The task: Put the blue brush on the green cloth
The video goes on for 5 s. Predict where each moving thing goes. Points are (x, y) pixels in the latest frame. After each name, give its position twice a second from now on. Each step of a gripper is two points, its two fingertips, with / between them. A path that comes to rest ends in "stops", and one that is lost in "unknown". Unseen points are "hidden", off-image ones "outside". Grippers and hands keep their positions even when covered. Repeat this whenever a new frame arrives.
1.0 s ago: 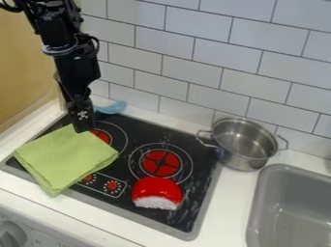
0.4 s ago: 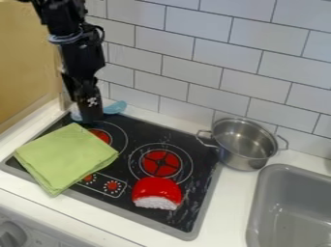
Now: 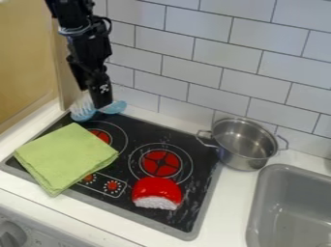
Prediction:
blue brush with white bristles: (95, 110) (95, 110) (95, 110) (93, 110) (92, 111) (92, 109) (94, 101) (76, 101) (43, 112) (38, 133) (41, 141)
black robot gripper: (104, 106)/(87, 91) (112, 107)/(93, 92) (110, 115)/(92, 101) (107, 115)/(94, 104) (104, 115)/(96, 107) (103, 112)/(98, 105) (106, 104)/(100, 97) (88, 105)/(82, 98) (54, 117)/(50, 109) (49, 138)/(45, 130) (54, 143)/(48, 134)

